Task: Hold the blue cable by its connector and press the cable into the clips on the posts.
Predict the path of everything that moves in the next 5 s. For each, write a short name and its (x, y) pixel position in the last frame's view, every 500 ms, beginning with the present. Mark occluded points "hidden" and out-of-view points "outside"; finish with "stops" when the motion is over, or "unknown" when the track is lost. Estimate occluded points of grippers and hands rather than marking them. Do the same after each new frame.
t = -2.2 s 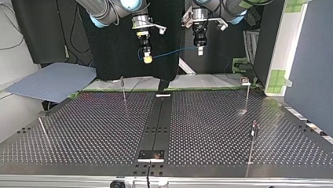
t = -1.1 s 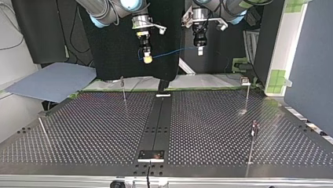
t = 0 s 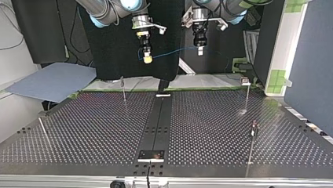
blue cable: (191, 48) (191, 48) (191, 48) (191, 48) (191, 48) (191, 47) (191, 47) (191, 47) (191, 48) (191, 49) (190, 60)
robot's left gripper: (200, 54) (200, 54) (200, 54) (200, 54) (200, 54) (200, 54) (201, 52) (201, 52) (201, 52) (198, 53) (195, 65)
robot's right gripper: (149, 60) (149, 60) (149, 60) (149, 60) (149, 60) (149, 60) (149, 60) (149, 60) (152, 60) (151, 59) (154, 73)

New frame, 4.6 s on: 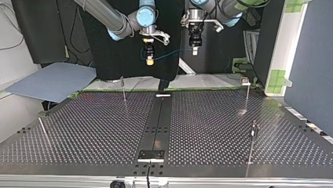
blue cable: (190, 50) (189, 62) (196, 74) (201, 77) (206, 80) (215, 83) (225, 89) (234, 98) (238, 103) (241, 108) (242, 113)
robot's left gripper: (195, 54) (197, 67) (202, 81) (210, 82) (218, 86) (227, 86) (240, 92) (258, 106) (275, 117) (273, 122) (277, 127)
robot's right gripper: (151, 60) (155, 77) (155, 90) (155, 100) (163, 97) (171, 100) (179, 102) (185, 106) (188, 114) (189, 118) (186, 121)

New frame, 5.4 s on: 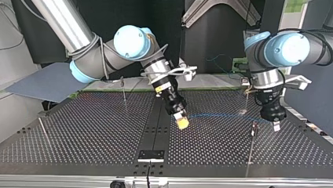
blue cable: (243, 117) (242, 118) (240, 119) (239, 123) (239, 129) (239, 131) (239, 131) (239, 128) (239, 127) (239, 132) (239, 127)
robot's left gripper: (277, 129) (278, 132) (276, 135) (276, 137) (281, 148) (281, 152) (276, 151) (278, 149) (278, 143) (275, 125) (272, 117)
robot's right gripper: (185, 121) (182, 123) (179, 125) (174, 127) (167, 129) (164, 136) stops

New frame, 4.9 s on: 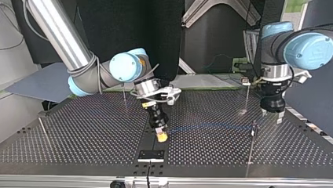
robot's left gripper: (273, 118) (272, 112) (260, 108) (254, 112) (254, 112) (255, 111) (260, 109) (259, 109) (258, 108) (248, 109) (238, 120)

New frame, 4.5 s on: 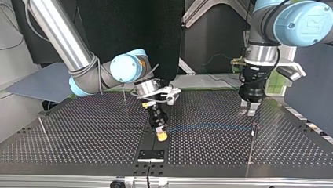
blue cable: (239, 128) (239, 128) (239, 129) (239, 128) (239, 128) (239, 128) (239, 127) (238, 125) (234, 120) (231, 116) (230, 113)
robot's left gripper: (248, 109) (238, 120) (233, 124) (227, 130) (228, 135) (232, 136) (232, 135) (233, 133) (218, 122) (209, 109) (203, 96)
robot's right gripper: (165, 134) (163, 134) (161, 135) (161, 134) (161, 134) (161, 134) (161, 134) (161, 131) (160, 120) (159, 103) (155, 91)

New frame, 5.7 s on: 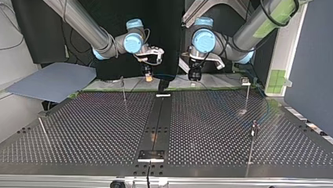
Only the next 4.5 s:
blue cable: (227, 109) (225, 108) (223, 107) (221, 106) (220, 100) (219, 93) (218, 87) (215, 82) (213, 83) (211, 85)
robot's left gripper: (193, 86) (186, 78) (182, 76) (171, 72) (158, 65) (148, 61) (148, 62) (144, 65) (142, 68) (138, 75)
robot's right gripper: (150, 77) (146, 72) (141, 68) (133, 66) (126, 65) (121, 64) (115, 64) (105, 69) (101, 76) (95, 79)

